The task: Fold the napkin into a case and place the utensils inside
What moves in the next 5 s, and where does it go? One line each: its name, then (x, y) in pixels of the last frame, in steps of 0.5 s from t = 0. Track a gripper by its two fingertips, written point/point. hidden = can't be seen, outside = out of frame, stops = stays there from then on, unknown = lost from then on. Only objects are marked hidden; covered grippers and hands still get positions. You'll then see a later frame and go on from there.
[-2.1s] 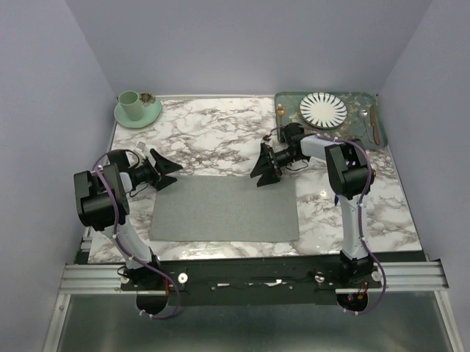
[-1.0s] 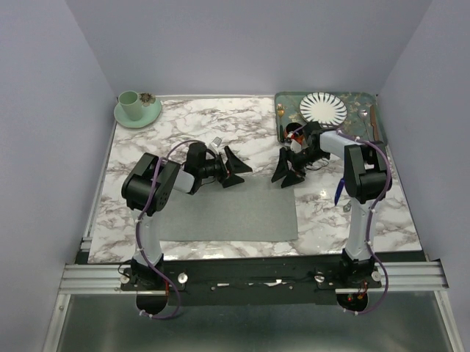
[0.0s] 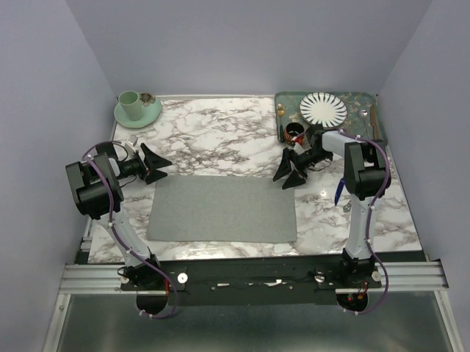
grey cloth napkin: (223, 209) (224, 209) (224, 207) (223, 201) (222, 197) (222, 197) (221, 197) (224, 197) (241, 205) (248, 207) (249, 206)
robot's left gripper: (166, 173)/(171, 163) (176, 168)/(190, 173) (185, 207)/(186, 207) (181, 181)/(188, 184) (152, 174)/(162, 176) (159, 175)/(166, 177) (165, 175)/(165, 175) (194, 170)/(194, 170) (245, 195)/(245, 195) (269, 196)/(269, 196) (238, 181)/(248, 182)
robot's right gripper: (275, 180)/(283, 188) (273, 171)/(282, 174) (278, 176)/(287, 173) (281, 170)/(294, 166) (286, 191)/(302, 192) (285, 199)/(300, 202) (283, 200)/(296, 204) (283, 200)/(293, 204) (282, 200)/(291, 204) (282, 201)/(290, 204) (283, 204)/(286, 206)

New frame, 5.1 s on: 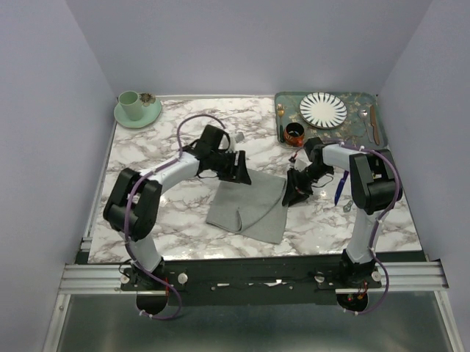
grey cloth napkin: (249, 205) (243, 203) (234, 184) stops
robot's left gripper: (242, 183)/(252, 184) (222, 205)/(227, 207) (213, 169)/(220, 176) (213, 174)/(222, 182) (211, 176)/(221, 182) (212, 190)/(217, 196) (210, 197)/(214, 209) (216, 182)/(219, 200) (235, 185)/(234, 202) (242, 189)/(239, 204) (241, 199)/(239, 211)
robot's right gripper: (283, 204)/(287, 206) (274, 213)/(283, 215) (278, 194)/(289, 194) (272, 182)/(280, 184) (270, 182)/(278, 185) (270, 182)/(276, 184) stops

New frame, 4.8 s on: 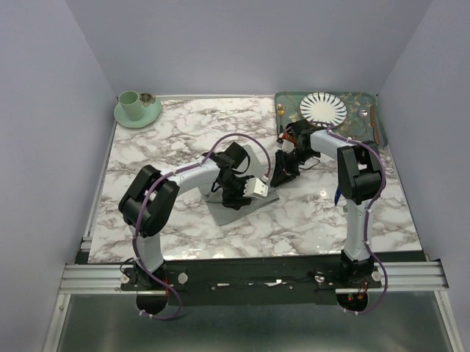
robot's left gripper: (242, 198)/(239, 210) (239, 205)/(236, 216) (238, 200)/(237, 211) (244, 200)/(244, 210) (243, 199)/(243, 208) (244, 198)/(245, 208) stops
robot's right gripper: (271, 185)/(274, 186) (271, 185)/(273, 186) (270, 184)/(274, 186) (271, 185)/(274, 186) (271, 189)/(277, 191) (274, 197)/(278, 198) (279, 196)/(282, 197) (275, 191)/(277, 193) (276, 199)/(279, 200) stops

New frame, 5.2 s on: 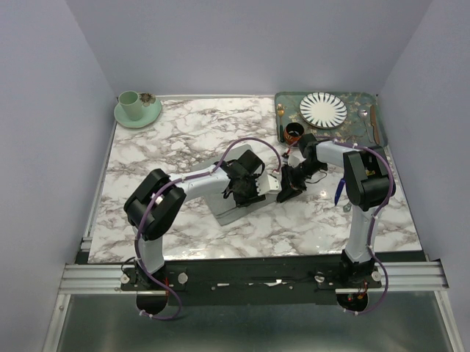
robot's left gripper: (246, 196)/(247, 205) (245, 194)/(246, 202) (246, 200)/(246, 200) (249, 201)/(249, 201) (251, 204)/(251, 204) (250, 207)/(250, 207) (249, 208)/(249, 208) (247, 209)/(247, 209) (248, 211)/(248, 213) (237, 187)/(243, 197) (221, 171)/(228, 170)
robot's right gripper: (278, 200)/(280, 201) (278, 200)/(280, 201) (278, 200)/(280, 201) (278, 201)/(280, 201) (279, 203)/(279, 203) (282, 200)/(282, 200) (283, 195)/(284, 195) (282, 192)/(283, 193) (281, 192)/(282, 193) (273, 185)/(278, 188) (250, 170)/(258, 175)

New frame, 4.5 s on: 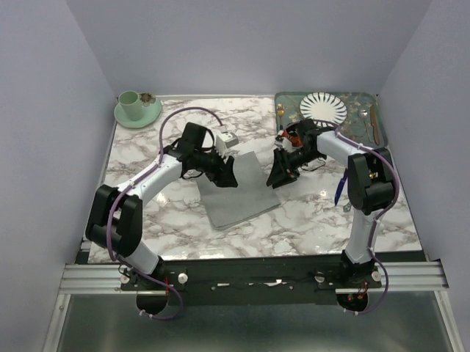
grey cloth napkin: (236, 191) (236, 191) (236, 192) (232, 193) (227, 197) stops
robot's left gripper: (232, 178)/(238, 185) (223, 165)/(231, 162) (227, 161)/(231, 152) (211, 168)/(217, 156) (203, 176)/(210, 165) (228, 162)/(236, 154) (240, 161)/(248, 151) (237, 161)/(245, 150) (252, 169)/(260, 158) (248, 159)/(254, 146) (231, 157)/(239, 147)
robot's right gripper: (267, 185)/(272, 187) (243, 154)/(252, 160) (227, 152)/(236, 161) (228, 151)/(237, 162) (227, 153)/(236, 162) (229, 165)/(237, 174) (237, 179)/(247, 190) (246, 189)/(255, 199) stops

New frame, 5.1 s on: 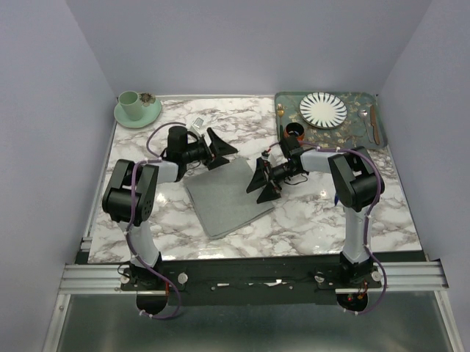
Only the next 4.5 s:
grey cloth napkin: (228, 198) (228, 200) (228, 203) (230, 203) (234, 205) stops
robot's left gripper: (229, 160)/(237, 151) (211, 178)/(217, 167) (199, 184)/(204, 173) (204, 175)/(208, 177) (216, 213)/(216, 213) (235, 226)/(235, 227) (234, 203)/(238, 214) (251, 231)/(250, 241) (255, 239)/(253, 246) (255, 242)/(255, 242)
robot's right gripper: (248, 192)/(257, 202) (248, 193)/(259, 203) (249, 194)/(260, 203) (253, 191)/(264, 194) (269, 204)/(277, 204) (267, 187)/(274, 186) (273, 179)/(284, 179) (273, 187)/(283, 188) stops

